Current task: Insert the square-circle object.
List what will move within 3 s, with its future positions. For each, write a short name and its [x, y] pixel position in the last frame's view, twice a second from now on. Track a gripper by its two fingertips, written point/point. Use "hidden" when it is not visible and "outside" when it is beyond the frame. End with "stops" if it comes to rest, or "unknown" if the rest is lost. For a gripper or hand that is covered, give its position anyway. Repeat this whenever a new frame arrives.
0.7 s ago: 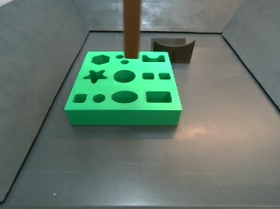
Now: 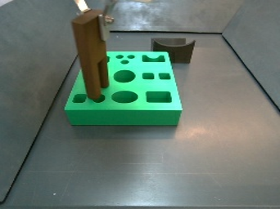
brown two-pronged peg: [92, 53] [82, 53] [83, 54] [84, 54] [83, 60] [82, 67] [82, 71]
robot gripper: [105, 40]/[91, 34] [95, 41]/[85, 35] [95, 44]/[88, 37] [94, 45]/[90, 39] [92, 54]/[90, 47] [91, 64]/[89, 56] [90, 69]/[88, 61]

